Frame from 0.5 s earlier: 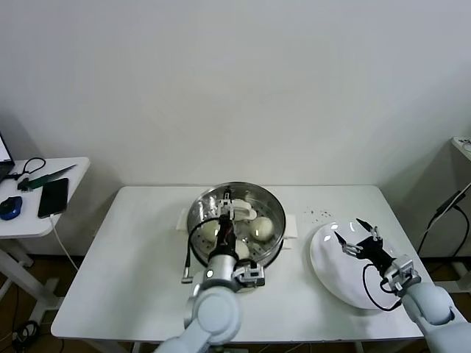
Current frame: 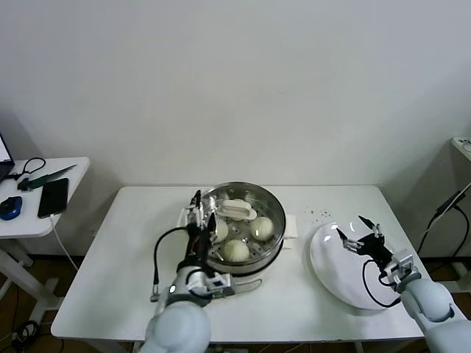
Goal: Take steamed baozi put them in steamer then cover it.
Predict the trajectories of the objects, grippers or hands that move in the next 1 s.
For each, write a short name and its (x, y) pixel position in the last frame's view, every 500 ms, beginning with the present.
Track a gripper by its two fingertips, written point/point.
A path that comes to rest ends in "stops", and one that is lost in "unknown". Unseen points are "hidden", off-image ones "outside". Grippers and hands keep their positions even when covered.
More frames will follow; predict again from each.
robot's left gripper: (200, 191)/(214, 212) (177, 203)/(203, 221) (124, 221)/(159, 227)

